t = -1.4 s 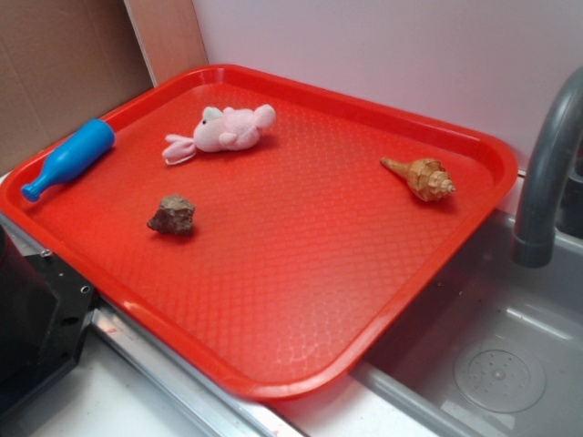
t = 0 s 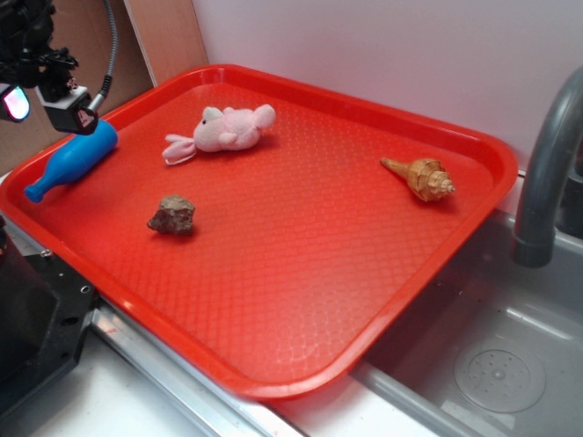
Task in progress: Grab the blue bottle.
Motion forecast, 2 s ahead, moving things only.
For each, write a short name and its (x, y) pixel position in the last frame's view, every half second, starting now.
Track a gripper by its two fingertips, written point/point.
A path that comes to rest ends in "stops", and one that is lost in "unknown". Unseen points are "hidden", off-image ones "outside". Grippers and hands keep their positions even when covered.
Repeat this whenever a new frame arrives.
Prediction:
blue plastic bottle: (77, 158) (77, 158) (77, 158) (74, 171) (69, 193)
black robot gripper: (19, 114)/(69, 127) (23, 137)/(71, 146) (38, 152)/(87, 160) (54, 162)/(103, 167) (59, 177)/(108, 175)

